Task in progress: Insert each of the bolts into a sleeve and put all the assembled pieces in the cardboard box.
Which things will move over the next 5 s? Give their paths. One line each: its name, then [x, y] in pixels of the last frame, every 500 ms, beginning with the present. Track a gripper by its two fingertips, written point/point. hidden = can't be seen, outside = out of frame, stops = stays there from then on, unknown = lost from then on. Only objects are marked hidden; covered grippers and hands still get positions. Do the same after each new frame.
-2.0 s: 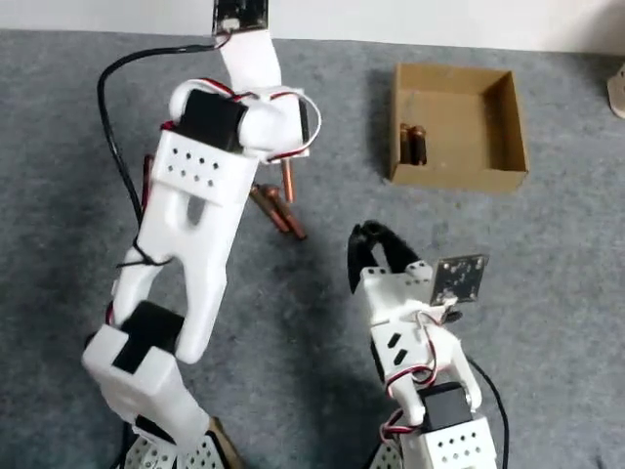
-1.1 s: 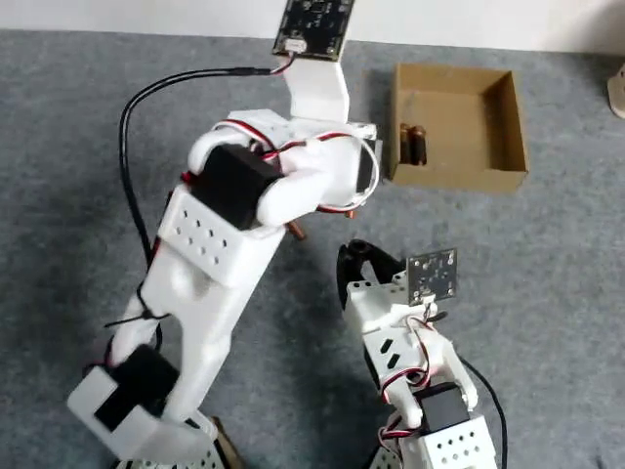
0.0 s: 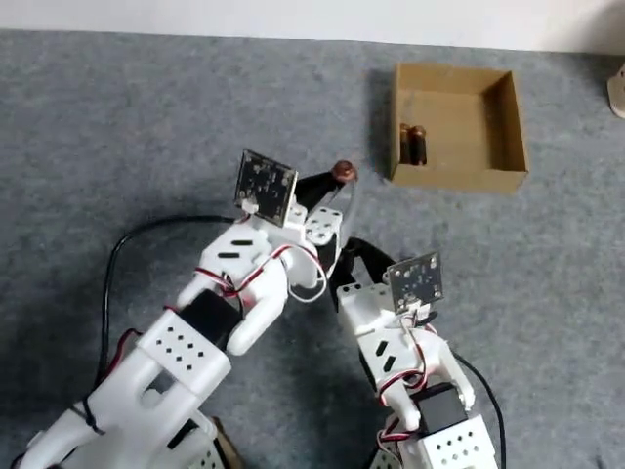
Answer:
copper bolt: [345, 182] [341, 180] [337, 192] [343, 207] [344, 232] [359, 250] [380, 256] [402, 251] [422, 204] [431, 146] [440, 107]
black sleeve: [353, 248] [352, 248] [351, 249] [355, 248] [350, 249] [359, 254] [380, 260] [402, 255] [422, 208] hidden hidden
left gripper: [336, 176]/[355, 181] [331, 175]/[351, 180] [328, 188]/[347, 192] [334, 202]/[353, 206] [336, 229]/[354, 234] [327, 234]/[386, 261] [240, 253]/[306, 259] [227, 255]/[291, 257] stops
right gripper: [341, 248]/[358, 242] [341, 248]/[358, 242] [340, 249]/[357, 243] [343, 247]/[361, 241] [340, 249]/[359, 244] [346, 251]/[369, 248] [367, 258]/[390, 256] [388, 253]/[413, 254] [409, 205]/[433, 206] [419, 149]/[442, 149] [430, 110]/[451, 111]

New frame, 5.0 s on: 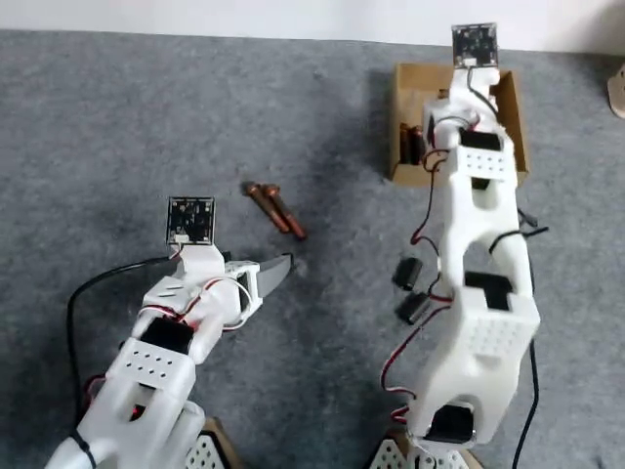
copper bolt: [440, 107] [431, 132] hidden hidden hidden hidden hidden [435, 146] stops
right gripper: [430, 110]/[451, 111] [421, 135]/[441, 136] [424, 145]/[444, 147] [418, 175]/[442, 177] [413, 205]/[439, 208] [406, 231]/[434, 236] [398, 256]/[429, 264] [394, 270]/[426, 279] [394, 266]/[426, 275] stops

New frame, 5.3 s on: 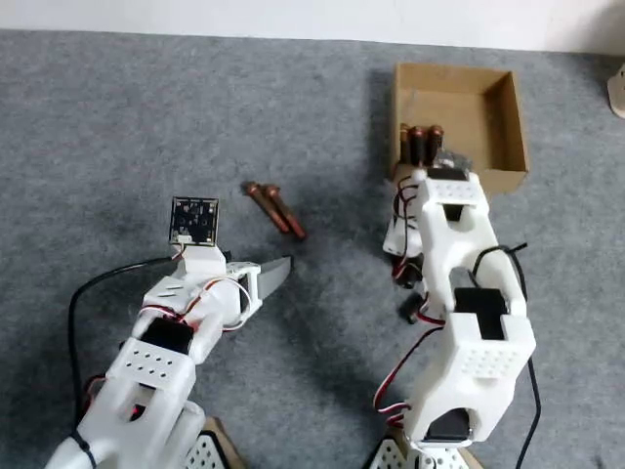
copper bolt: [267, 207] [267, 207] [267, 207] [267, 207] [267, 207] [267, 207] [281, 204] [286, 203] [287, 203] [301, 201] [310, 199]
copper bolt: [284, 211] [284, 211] [284, 211] [284, 211] [284, 211] [284, 211] [296, 209] [300, 207] [302, 207] [314, 205] [322, 204]
black sleeve: [407, 274] [409, 265] [411, 248] hidden hidden [436, 270] [435, 278] [435, 278] [435, 279] [430, 284] [428, 286]
left gripper: [229, 254]/[292, 257] [229, 254]/[292, 257] [222, 245]/[288, 236] [211, 230]/[277, 210] [208, 221]/[269, 199] [211, 217]/[268, 196] [236, 214]/[292, 200] [245, 205]/[299, 191] [251, 216]/[300, 199] [266, 212]/[315, 198] [273, 205]/[324, 193]
right gripper: [396, 268]/[423, 276] [399, 261]/[420, 266] [401, 245]/[421, 248] [411, 245]/[432, 247] [417, 254]/[441, 256] [419, 267]/[443, 269] [418, 275]/[442, 276] [418, 276]/[441, 277] [418, 276]/[441, 277] [414, 281]/[438, 282] [412, 284]/[436, 285]

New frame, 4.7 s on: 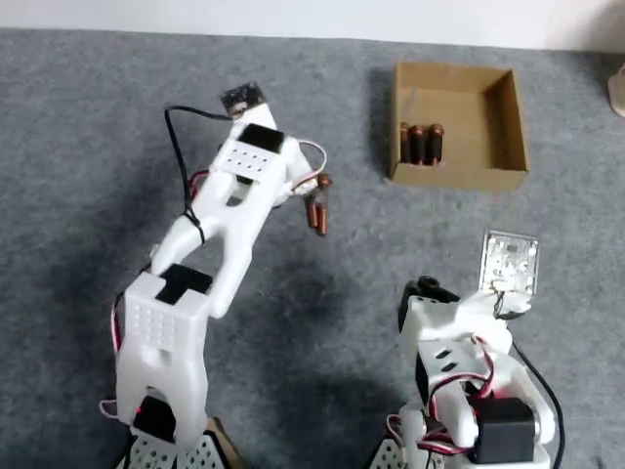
copper bolt: [310, 199] [310, 199] [310, 199] [307, 200] [287, 215] [253, 246] [206, 264] [204, 265] [197, 260] [194, 257] [201, 256]
left gripper: [273, 205]/[324, 193] [273, 205]/[324, 193] [282, 206]/[323, 202] [285, 214]/[324, 203] [277, 213]/[298, 212] [248, 237]/[263, 241] [199, 259]/[214, 267] [194, 262]/[211, 274] [189, 248]/[205, 254] [187, 242]/[204, 245] [195, 242]/[211, 245]

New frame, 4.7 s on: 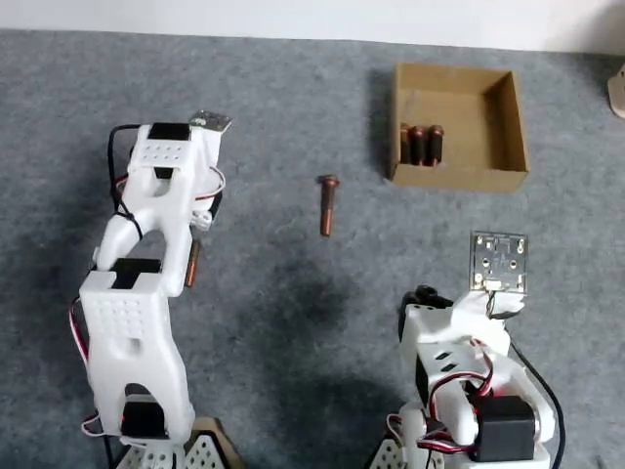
copper bolt: [194, 257] [205, 256] [213, 252] [214, 234] [217, 194] [254, 180] [279, 174] [313, 198] [320, 207] [319, 212] [321, 215]
black sleeve: [426, 295] [426, 295] [429, 291] [399, 289] [364, 273] [348, 256] [343, 236] [334, 238] [330, 240] stops
left gripper: [187, 241]/[204, 244] [200, 242]/[216, 245] [209, 238]/[224, 242] [208, 222]/[224, 225] [210, 185]/[226, 189] [245, 174]/[264, 178] [262, 164]/[285, 165] [296, 186]/[318, 188] [304, 195]/[326, 198] [304, 199]/[326, 203] [307, 207]/[331, 213]
right gripper: [410, 294]/[434, 295] [410, 294]/[434, 295] [413, 290]/[437, 291] [384, 289]/[407, 287] [350, 275]/[372, 270] [335, 256]/[356, 251] [330, 236]/[350, 230] [323, 239]/[342, 233] [320, 241]/[339, 235] stops

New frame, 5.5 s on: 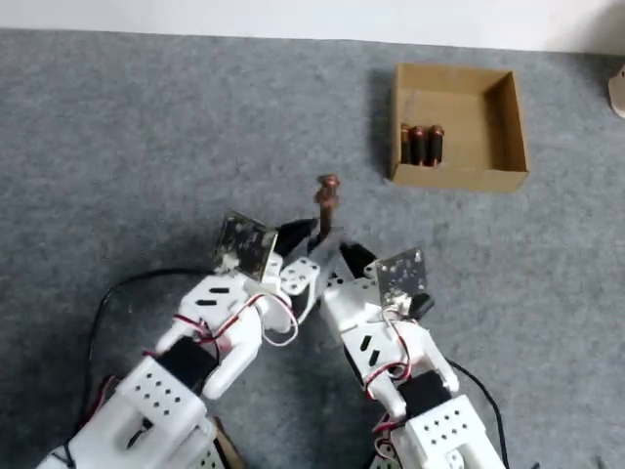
copper bolt: [326, 216] [342, 241] [393, 240] [428, 218] [456, 147] [451, 126] hidden hidden hidden hidden hidden
black sleeve: [327, 242] [343, 247] [393, 245] [427, 223] [455, 150] [451, 130] hidden hidden hidden hidden hidden
left gripper: [315, 222]/[343, 232] [281, 216]/[353, 251] [237, 248]/[305, 265] [235, 254]/[303, 269] [237, 240]/[305, 256] [238, 237]/[306, 254] [238, 237]/[306, 254] [237, 242]/[304, 254] [238, 246]/[306, 251] [258, 237]/[320, 239] [277, 228]/[335, 228]
right gripper: [318, 243]/[338, 238] [329, 244]/[353, 239] [380, 240]/[403, 241] [413, 218]/[438, 220] [443, 148]/[467, 149] [440, 130]/[462, 132] [450, 135]/[471, 139] [464, 145]/[485, 150] [473, 160]/[495, 165] [478, 200]/[501, 205] [482, 239]/[508, 245]

